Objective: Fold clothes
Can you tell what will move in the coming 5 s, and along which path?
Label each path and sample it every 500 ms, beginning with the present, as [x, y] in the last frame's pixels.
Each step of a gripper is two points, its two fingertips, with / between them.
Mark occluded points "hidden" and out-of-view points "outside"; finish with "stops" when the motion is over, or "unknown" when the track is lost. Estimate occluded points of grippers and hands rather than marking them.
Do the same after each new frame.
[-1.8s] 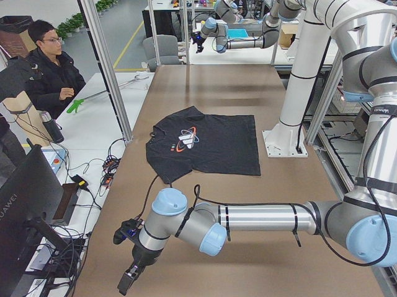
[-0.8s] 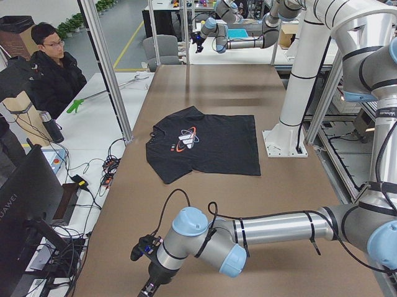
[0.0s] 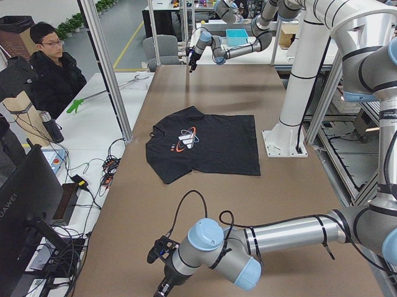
left gripper: [153, 296]/[158, 296] [150, 296]/[156, 296] [153, 296]/[158, 296] [154, 296]/[159, 296] [154, 296]/[159, 296] [154, 296]/[159, 296] [154, 296]/[159, 296] [154, 296]/[159, 296] [154, 291]/[159, 292] [153, 241]/[158, 242] [153, 200]/[157, 202]
right gripper: [189, 72]/[192, 72] [190, 93]/[192, 93] [189, 101]/[192, 101] [190, 105]/[192, 105] [191, 106]/[193, 106] [191, 107]/[193, 107] [191, 107]/[192, 107] [189, 110]/[191, 110] [187, 113]/[189, 113] [191, 114]/[193, 114] [194, 114]/[196, 114]

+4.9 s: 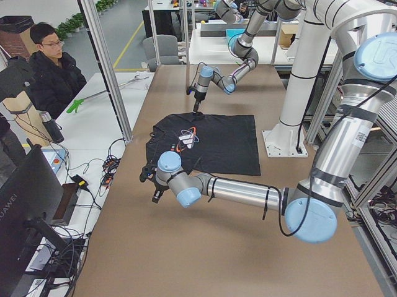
left gripper: [153, 201]/[156, 203] [156, 195]/[160, 197] [160, 188]/[164, 190] [162, 182]/[166, 183] [163, 174]/[166, 175] [163, 166]/[166, 167] [166, 158]/[169, 159] [169, 150]/[172, 151] [186, 152]/[189, 153] [204, 156]/[208, 157] [211, 161]/[219, 161]
right gripper: [194, 114]/[195, 114] [195, 114]/[197, 114] [196, 113]/[198, 113] [197, 113]/[199, 113] [197, 113]/[199, 113] [197, 113]/[199, 113] [197, 113]/[199, 113] [197, 113]/[199, 113] [203, 113]/[206, 113] [211, 113]/[213, 113] [233, 115]/[235, 115]

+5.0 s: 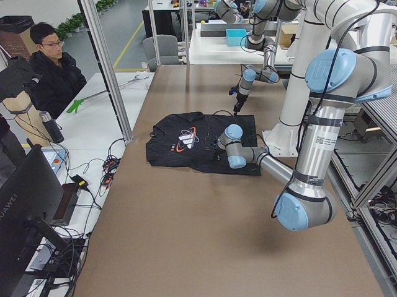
left gripper: [212, 161]/[219, 161] [212, 162]/[219, 161] [213, 163]/[220, 161] [213, 163]/[220, 161] [226, 167]/[233, 166] [241, 171]/[248, 171] [256, 176]/[262, 176] [260, 176]/[265, 177] [262, 174]/[266, 176] [265, 168]/[269, 169] [249, 157]/[252, 158]
right gripper: [234, 115]/[236, 115] [243, 115]/[247, 115] [249, 114]/[252, 115] [250, 114]/[254, 115] [251, 113]/[254, 114] [251, 112]/[254, 112] [252, 110]/[254, 111] [252, 110]/[254, 111] [252, 110]/[254, 111] [252, 108]/[255, 108] [239, 104]/[241, 105]

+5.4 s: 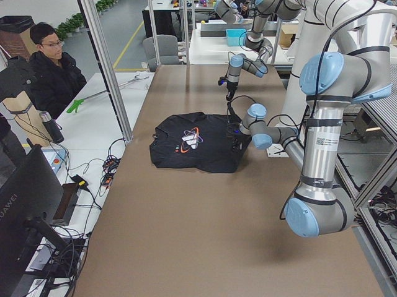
black T-shirt: [200, 140] [192, 139] [184, 138] [182, 138] [181, 139] [181, 140] [181, 140] [181, 140] [183, 139] [206, 134] [219, 131]
left gripper: [234, 149]/[238, 150] [216, 150]/[219, 150] [197, 150]/[200, 151] [177, 151]/[180, 152] [162, 153]/[166, 154] [156, 158]/[162, 158] [157, 159]/[163, 159] [157, 159]/[163, 159] [158, 159]/[163, 159] [160, 159]/[165, 159] [166, 158]/[171, 157]
right gripper: [227, 101]/[230, 102] [210, 93]/[212, 94] [193, 86]/[196, 87] [183, 94]/[185, 94] [175, 100]/[177, 100] [170, 103]/[173, 104] [189, 107]/[191, 108] [199, 108]/[201, 109] [210, 109]/[213, 110] [237, 109]/[239, 109] [256, 110]/[258, 110]

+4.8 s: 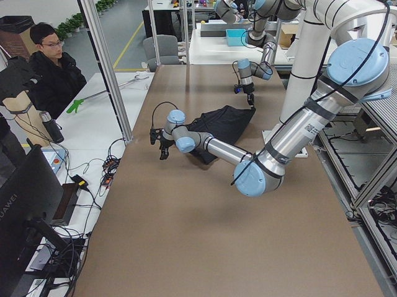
black T-shirt: [219, 131] [219, 132] [219, 132] [219, 132] [214, 134] [206, 137] [198, 140] [195, 142] stops
left gripper: [161, 160]/[166, 159] [173, 156]/[179, 155] [205, 159]/[211, 159] [210, 163]/[215, 163] [200, 160]/[204, 161] [180, 154]/[184, 154] [161, 148]/[164, 148] [152, 144]/[155, 145] [152, 144]/[155, 144] [151, 143]/[155, 144] [151, 146]/[155, 146]
right gripper: [252, 109]/[254, 109] [260, 111]/[263, 111] [256, 112]/[259, 112] [255, 112]/[258, 112] [253, 113]/[256, 113] [250, 113]/[252, 113] [246, 114]/[249, 114] [242, 117]/[244, 117] [236, 122]/[238, 122] [230, 128]/[233, 128] [230, 129]/[233, 129]

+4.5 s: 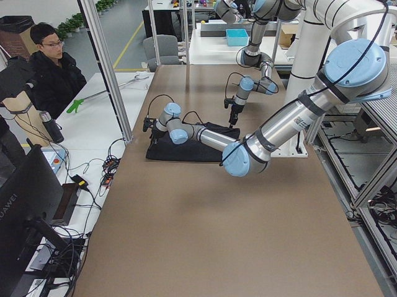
black T-shirt: [194, 144] [194, 144] [194, 144] [194, 143] [195, 142] [199, 141] [203, 139] stops
left gripper: [151, 143]/[155, 144] [151, 147]/[155, 146] [151, 150]/[154, 148] [152, 152]/[154, 149] [153, 152]/[155, 150] [155, 151]/[157, 149] [157, 150]/[160, 149] [157, 150]/[160, 148] [158, 150]/[161, 148] [160, 149]/[164, 147] [161, 148]/[164, 146]
right gripper: [230, 128]/[232, 128] [230, 129]/[233, 129] [230, 130]/[235, 130] [229, 129]/[235, 129] [230, 127]/[235, 127] [234, 125]/[238, 125] [237, 123]/[240, 123] [236, 123]/[241, 124] [237, 124]/[244, 125] stops

